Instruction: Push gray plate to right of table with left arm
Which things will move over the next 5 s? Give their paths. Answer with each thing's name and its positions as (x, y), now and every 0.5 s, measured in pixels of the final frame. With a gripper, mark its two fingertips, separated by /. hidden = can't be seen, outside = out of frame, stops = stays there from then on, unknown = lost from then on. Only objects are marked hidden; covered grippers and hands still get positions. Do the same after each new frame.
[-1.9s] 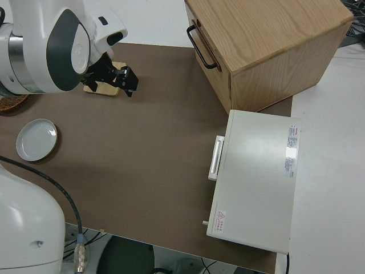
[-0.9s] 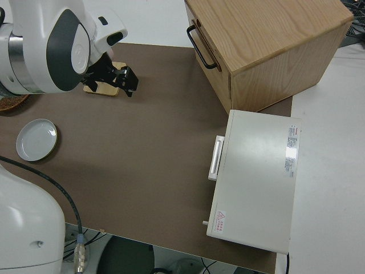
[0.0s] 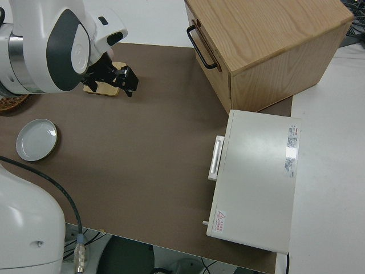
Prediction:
gray plate: (36, 140) (36, 140) (36, 140) (36, 140) (36, 140) (36, 140) (36, 140) (41, 140) (45, 139) (49, 140) (54, 142)
left gripper: outside outside outside outside outside (24, 138)/(7, 142) (26, 140)/(11, 143) (28, 141)/(18, 144) (30, 142)/(25, 144) (33, 144)/(31, 145) (38, 146)/(36, 147)

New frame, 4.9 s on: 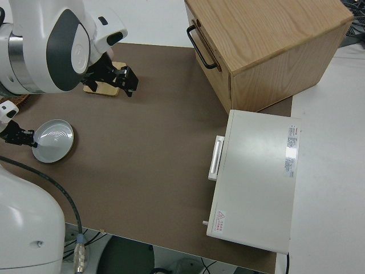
gray plate: (52, 141) (65, 145) (76, 149) (85, 150) (94, 152) (100, 153) (105, 154) (109, 155) (111, 156) stops
left gripper: (36, 145)/(35, 147) (48, 149)/(46, 151) (59, 153)/(57, 155) (67, 155)/(65, 157) (75, 157)/(74, 159) (82, 159)/(80, 161) (86, 160)/(84, 162) (90, 162)/(89, 163) (90, 158)/(83, 160) (88, 151)/(73, 156) (87, 146)/(66, 152)

